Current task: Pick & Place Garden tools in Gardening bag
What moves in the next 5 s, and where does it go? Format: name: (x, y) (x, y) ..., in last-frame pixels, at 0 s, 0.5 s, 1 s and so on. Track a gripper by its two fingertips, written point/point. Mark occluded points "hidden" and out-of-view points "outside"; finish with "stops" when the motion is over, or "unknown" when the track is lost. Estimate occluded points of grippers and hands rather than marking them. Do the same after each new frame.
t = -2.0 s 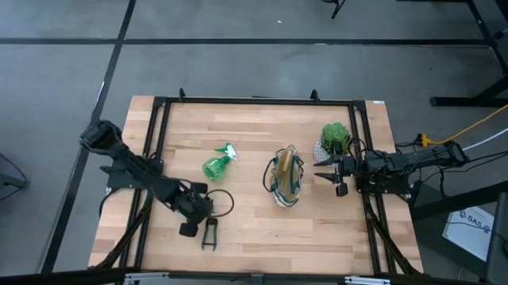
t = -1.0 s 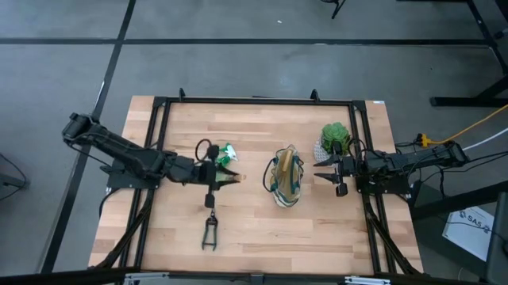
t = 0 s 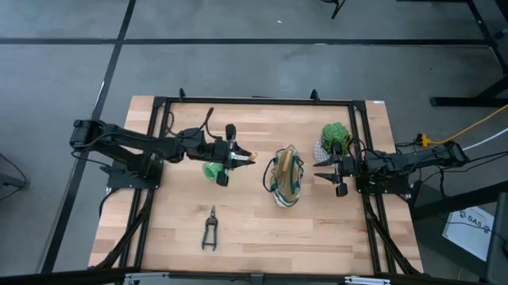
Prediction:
wooden-handled garden tool: (243, 158) (253, 160) (265, 164) (276, 167) (281, 169) (280, 170) (283, 171) (288, 170) (287, 168) stops
robot's left gripper: (255, 157)/(254, 160) (265, 159)/(263, 163) (288, 163)/(287, 167) (288, 166)/(287, 170) (288, 168)/(287, 172) (286, 171)/(285, 175) (286, 173)/(284, 177) (295, 168)/(293, 171) (296, 168)/(295, 171) (296, 168)/(295, 173) (290, 171)/(287, 176)

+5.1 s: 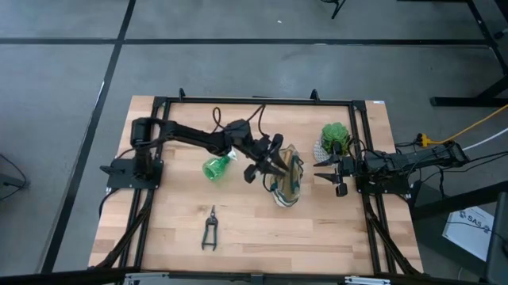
robot's left gripper: (288, 171)/(285, 175) (274, 169)/(273, 171) (257, 172)/(257, 172) (240, 165)/(240, 165) (222, 173)/(222, 173) (213, 187)/(213, 187) (207, 202)/(207, 202) (207, 209)/(206, 210) (209, 219)/(209, 225) (211, 229)/(210, 236) (212, 230)/(210, 237)

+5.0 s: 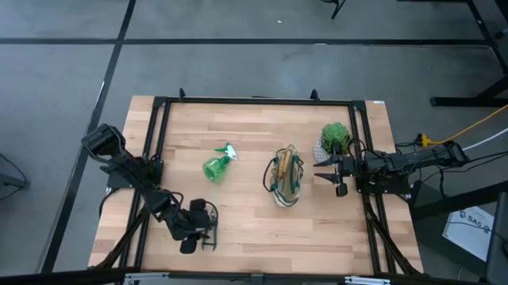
green pruning shears: (210, 229) (210, 229) (212, 232) (216, 229) (222, 222) (227, 216) (233, 209) (236, 202) (240, 191) (240, 188) (237, 189)
robot's left gripper: (212, 230)/(210, 237) (212, 241)/(209, 249) (217, 246)/(213, 253) (214, 246)/(214, 246) (219, 238)/(219, 238) (225, 230)/(225, 230) (230, 223)/(230, 223) (232, 216)/(232, 216) (237, 203)/(237, 203) (235, 200)/(235, 200) (233, 198)/(230, 204)

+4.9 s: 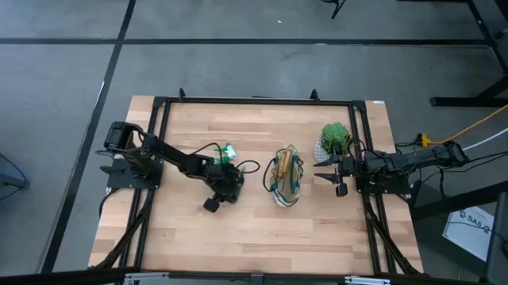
green spray bottle: (219, 163) (219, 163) (220, 161) (220, 159) (217, 158) (211, 156) stops
robot's left gripper: (235, 198)/(232, 202) (236, 196)/(233, 203) (237, 187)/(240, 193) (235, 187)/(238, 193) (229, 187)/(231, 193) (228, 189)/(231, 194) (230, 191)/(234, 196) (223, 191)/(225, 195) (225, 190)/(225, 192) (227, 185)/(227, 186) (228, 186)/(228, 187)

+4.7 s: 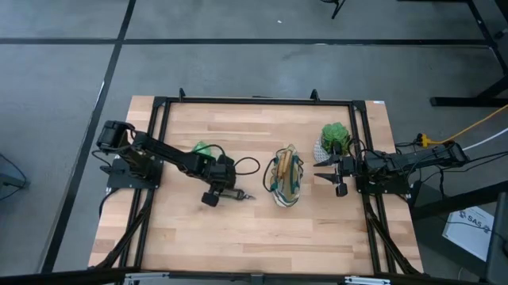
green pruning shears: (233, 194) (235, 191) (240, 188) (251, 183) (262, 178) (267, 173) (268, 168) (269, 165) (268, 165) (273, 170) (278, 176)
robot's left gripper: (227, 186)/(227, 187) (229, 186)/(229, 187) (232, 179)/(231, 180) (243, 174)/(242, 175) (259, 173)/(259, 174) (263, 171)/(263, 172) (264, 171)/(263, 172) (263, 163)/(263, 164) (262, 162)/(262, 164) (261, 163)/(261, 164) (267, 168)/(267, 170)

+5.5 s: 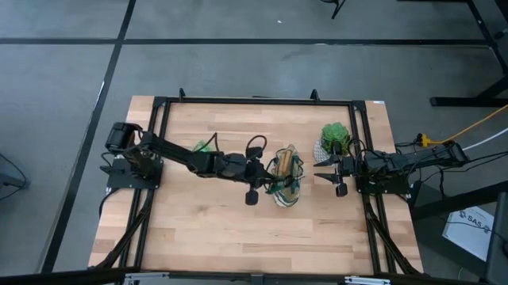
green pruning shears: (284, 182) (285, 183) (286, 184) (289, 180) (295, 172) (291, 175) (283, 183) stops
robot's left gripper: (276, 179)/(276, 180) (277, 178)/(277, 179) (277, 180)/(277, 181) (288, 176)/(288, 177) (291, 164)/(291, 167) (290, 165)/(290, 168) (286, 168)/(286, 172) (254, 160)/(253, 165) (233, 160)/(233, 164) (230, 163)/(230, 167) (226, 167)/(226, 171)

